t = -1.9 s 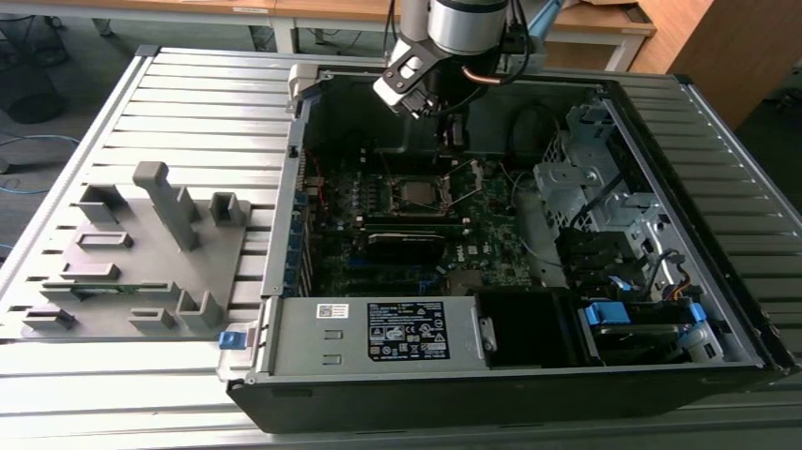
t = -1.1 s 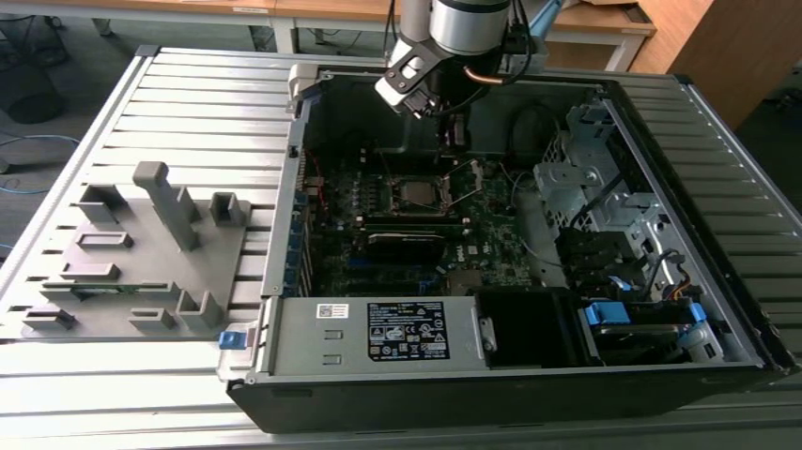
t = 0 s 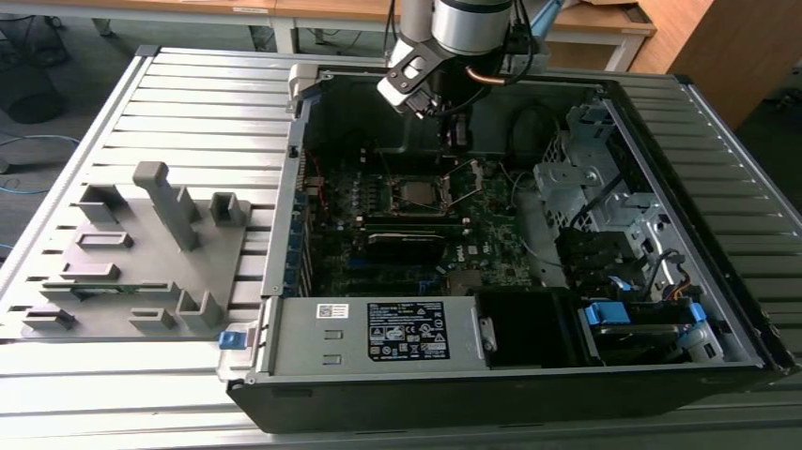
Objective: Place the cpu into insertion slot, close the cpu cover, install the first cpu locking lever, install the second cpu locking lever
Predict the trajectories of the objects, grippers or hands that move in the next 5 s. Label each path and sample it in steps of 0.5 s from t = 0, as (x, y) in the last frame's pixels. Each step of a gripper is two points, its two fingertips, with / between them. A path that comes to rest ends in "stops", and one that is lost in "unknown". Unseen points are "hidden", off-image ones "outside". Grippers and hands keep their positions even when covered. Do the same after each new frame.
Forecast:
gripper: (449, 164)/(449, 164) (450, 164)/(450, 164) (454, 164)/(454, 164) (458, 164)/(458, 164) (459, 164)/(459, 164) (459, 164)/(459, 163) (464, 163)/(464, 163) (470, 163)/(470, 163) (474, 163)/(474, 163) (480, 163)/(480, 163) (486, 163)/(486, 163)

